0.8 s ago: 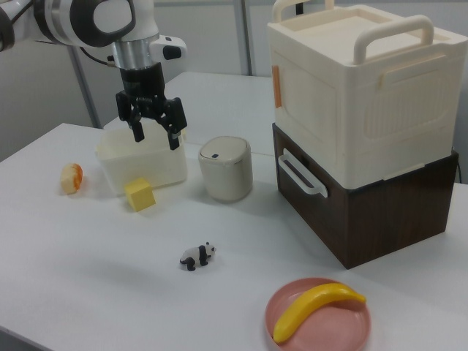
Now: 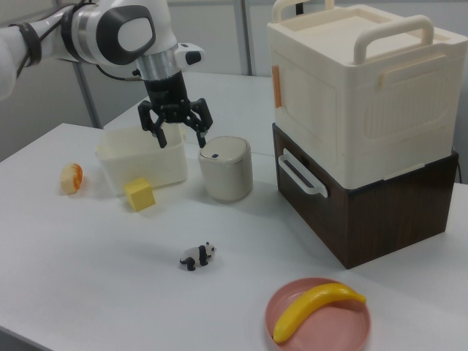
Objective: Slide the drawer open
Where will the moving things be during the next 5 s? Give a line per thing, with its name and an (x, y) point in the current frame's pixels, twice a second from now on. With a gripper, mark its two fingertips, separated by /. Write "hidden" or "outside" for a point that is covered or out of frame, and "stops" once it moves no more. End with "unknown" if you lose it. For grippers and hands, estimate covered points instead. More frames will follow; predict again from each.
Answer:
dark wooden drawer with white handle: (308, 177) (308, 177) (308, 177) (308, 177) (307, 177) (306, 178) (301, 183) (295, 186) (289, 189) stops
gripper: (203, 146)/(167, 147) (256, 153)/(222, 164) (288, 163)/(260, 181) (293, 168)/(270, 184) (297, 172)/(285, 181) (293, 174)/(289, 177) (279, 179)/(274, 182) (254, 188)/(249, 191) (248, 187)/(231, 197) (230, 170)/(197, 184) (191, 165)/(160, 162)

